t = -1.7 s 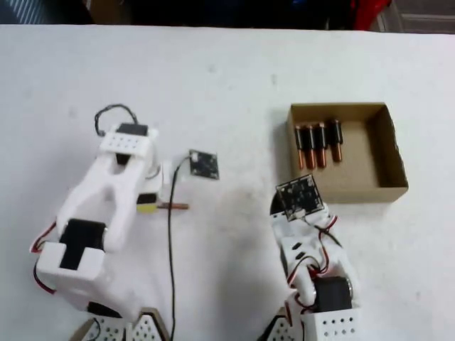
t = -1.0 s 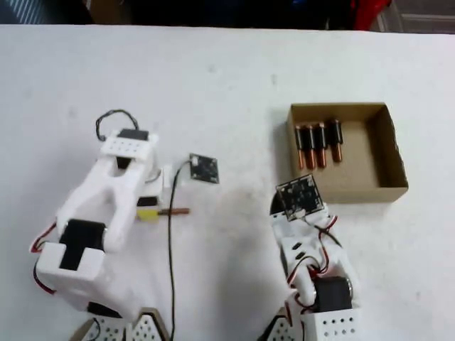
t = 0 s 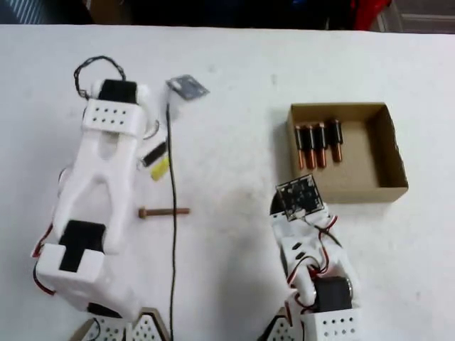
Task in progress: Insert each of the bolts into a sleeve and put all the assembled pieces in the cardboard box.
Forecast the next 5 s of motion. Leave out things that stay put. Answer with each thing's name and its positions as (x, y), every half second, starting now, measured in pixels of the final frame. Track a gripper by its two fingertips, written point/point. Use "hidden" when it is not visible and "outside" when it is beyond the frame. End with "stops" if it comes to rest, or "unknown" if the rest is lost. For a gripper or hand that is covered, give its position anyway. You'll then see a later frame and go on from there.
copper bolt: (164, 212) (164, 212) (164, 212) (164, 212) (164, 212) (164, 212) (164, 206) (164, 205) stops
left gripper: (149, 171)/(158, 178) (159, 167)/(168, 170) (169, 162)/(178, 163) (164, 179)/(175, 175) (158, 196)/(171, 187) (149, 217)/(162, 200) (147, 210)/(154, 199) (148, 207)/(154, 198) (148, 205)/(154, 197) stops

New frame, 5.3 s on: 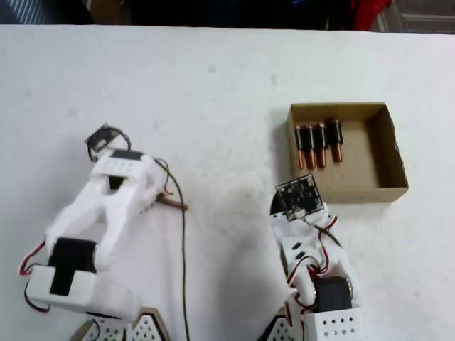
copper bolt: (164, 200) (162, 204) (160, 204) (158, 200) (159, 178) (160, 156) (182, 140) (205, 123) (199, 132) (210, 138) (208, 145)
black sleeve: hidden hidden hidden hidden hidden (232, 197) (229, 189) (225, 180) stops
left gripper: (149, 200)/(156, 193) (151, 198)/(161, 192) (153, 197)/(163, 195) (154, 191)/(165, 192) (155, 169)/(167, 169) (156, 146)/(168, 146) (177, 132)/(191, 133) (198, 119)/(214, 121) (193, 129)/(210, 130) (204, 134)/(221, 136) (202, 142)/(220, 143)
right gripper: (277, 193)/(289, 189) (277, 193)/(289, 189) (273, 195)/(285, 191) (266, 196)/(277, 191) (243, 195)/(255, 188) (220, 193)/(233, 184) (218, 185)/(231, 176) (215, 176)/(229, 168) stops

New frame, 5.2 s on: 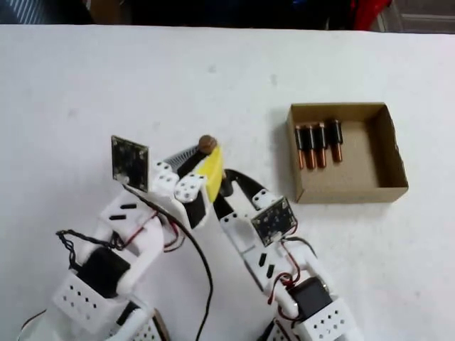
copper bolt: (208, 148) (208, 167) (210, 173) (218, 182) (224, 189) stops
black sleeve: (224, 183) (222, 187) (220, 189) (222, 189) (223, 189) (223, 189) stops
left gripper: (202, 145)/(219, 146) (201, 164)/(218, 163) (204, 170)/(220, 170) (200, 165)/(233, 170) (192, 155)/(238, 164) (162, 134)/(198, 141) (123, 150)/(128, 152) (119, 186)/(124, 187) (108, 196)/(112, 198) (93, 201)/(97, 203) (106, 209)/(111, 210)

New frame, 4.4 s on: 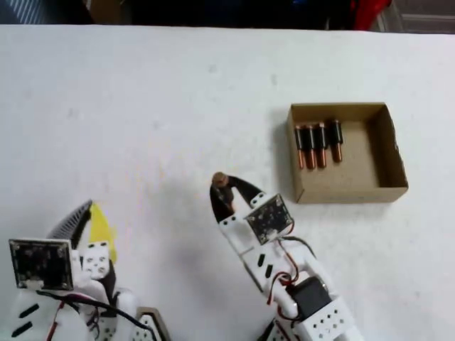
copper bolt: (225, 193) (225, 193) (225, 193) (225, 193) (225, 193) (255, 191) (282, 185) hidden hidden hidden hidden
black sleeve: (225, 193) (225, 193) (225, 193) (225, 193) (225, 193) (255, 191) (281, 184) hidden hidden hidden hidden
left gripper: (90, 200)/(94, 202) (104, 207)/(108, 209) (117, 215)/(122, 215) (121, 226)/(126, 227) (136, 228)/(141, 229) stops
right gripper: (213, 185)/(228, 176) (213, 185)/(228, 176) (213, 185)/(228, 176) (213, 185)/(228, 176) (213, 185)/(228, 176) (243, 185)/(259, 178) (277, 169)/(295, 163) (317, 141)/(332, 138) (340, 130)/(353, 130) (340, 132)/(353, 132) (336, 129)/(349, 129)

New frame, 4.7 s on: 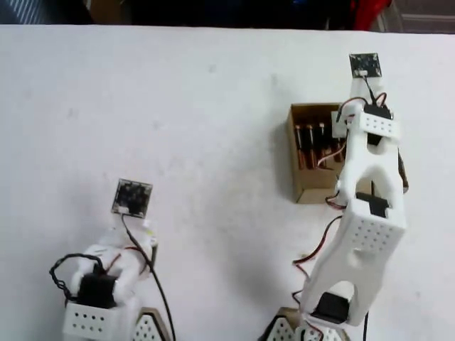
right gripper: (340, 132)/(353, 132) (333, 128)/(347, 127) (327, 123)/(342, 121) (320, 119)/(337, 116) (308, 152)/(321, 149) (296, 186)/(305, 183) (293, 200)/(302, 198) (293, 210)/(301, 208) (296, 203)/(303, 202) (299, 197)/(306, 196) (299, 201)/(306, 200)

